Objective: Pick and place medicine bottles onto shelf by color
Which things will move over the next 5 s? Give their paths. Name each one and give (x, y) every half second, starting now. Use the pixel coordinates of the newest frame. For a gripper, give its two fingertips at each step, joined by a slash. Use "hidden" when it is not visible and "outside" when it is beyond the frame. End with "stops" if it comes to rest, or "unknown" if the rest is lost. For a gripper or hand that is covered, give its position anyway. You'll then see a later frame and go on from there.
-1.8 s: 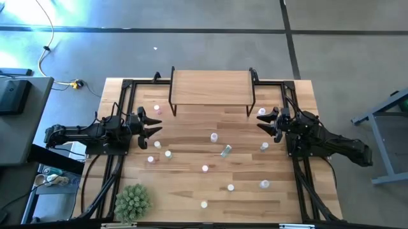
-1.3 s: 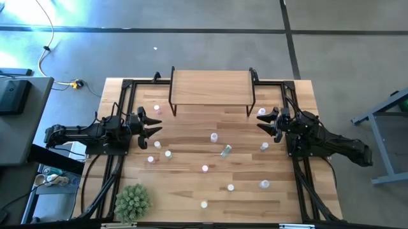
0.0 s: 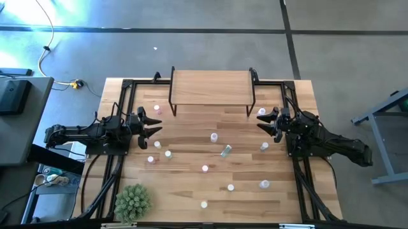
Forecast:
robot's left gripper: (162, 123)/(162, 128) (162, 123)/(162, 128) (162, 121)/(163, 130) (155, 111)/(156, 121) (160, 116)/(161, 125) (161, 131)/(162, 140) (159, 138)/(162, 146) (155, 137)/(159, 144) (154, 140)/(159, 147) (156, 139)/(160, 147) (156, 143)/(158, 148)

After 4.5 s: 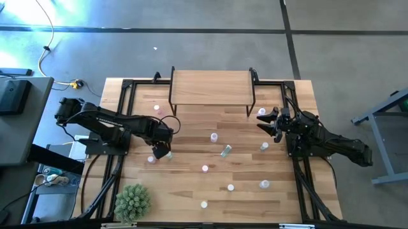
robot's left gripper: (156, 139)/(160, 147) (156, 143)/(158, 148) (156, 142)/(158, 147) (156, 142)/(158, 146) (156, 143)/(158, 148) (155, 142)/(158, 149) (156, 143)/(158, 149) (157, 143)/(159, 148) (158, 144)/(159, 148) (160, 143)/(161, 147) (168, 125)/(170, 130)

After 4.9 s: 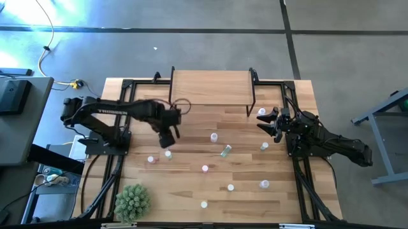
robot's left gripper: (166, 130)/(168, 134) (173, 106)/(175, 110) (175, 76)/(177, 80) (176, 71)/(180, 74) (177, 74)/(181, 77) (179, 78)/(182, 81) (179, 77)/(183, 80) (179, 74)/(185, 79) (180, 62)/(186, 67) (188, 68)/(191, 74) (203, 101)/(204, 108)

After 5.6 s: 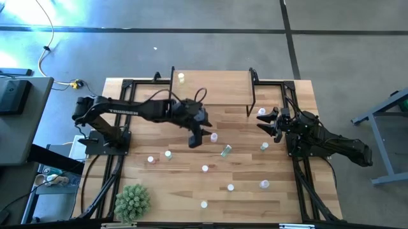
robot's left gripper: (211, 127)/(211, 133) (210, 140)/(210, 146) (202, 144)/(202, 150) (192, 138)/(191, 144) (188, 131)/(188, 137) stops
robot's right gripper: (257, 124)/(256, 118) (257, 124)/(256, 118) (257, 121)/(257, 115) (261, 116)/(260, 110) (262, 120)/(259, 112) (249, 117)/(248, 108) (231, 133)/(231, 122) (219, 140)/(220, 129) (213, 142)/(214, 131) (209, 143)/(211, 133) (209, 143)/(211, 136)

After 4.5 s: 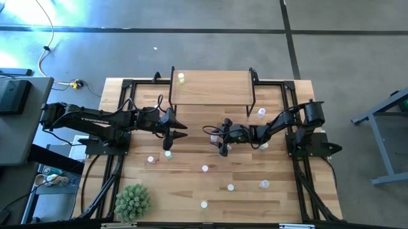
purple bottle with white cap: (214, 137) (214, 137) (214, 137) (221, 114) (236, 85) (242, 74) (239, 78) (238, 81) stops
robot's right gripper: (209, 143)/(211, 133) (209, 143)/(211, 136) (210, 141)/(211, 136) (214, 115)/(217, 110) (234, 80)/(239, 76) (238, 72)/(243, 69) (234, 79)/(239, 76) (234, 80)/(239, 77) (233, 81)/(240, 76) (235, 78)/(242, 72) (245, 83)/(252, 76)

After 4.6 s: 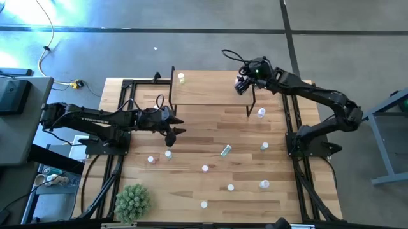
green bottle with white cap: (168, 155) (168, 155) (168, 155) (168, 155) hidden hidden hidden (188, 124) (186, 80) (189, 68) hidden
robot's left gripper: (184, 123)/(186, 131) (183, 136)/(183, 145) (171, 147)/(170, 156) (168, 149)/(169, 157) (168, 149)/(170, 158) (169, 150)/(170, 157) (172, 150)/(173, 155) (191, 120)/(192, 125) (183, 73)/(186, 77) (186, 64)/(189, 68) (196, 74)/(198, 78)
robot's right gripper: (237, 78)/(244, 72) (246, 86)/(252, 80) (245, 103)/(251, 96) (243, 107)/(249, 99) stops

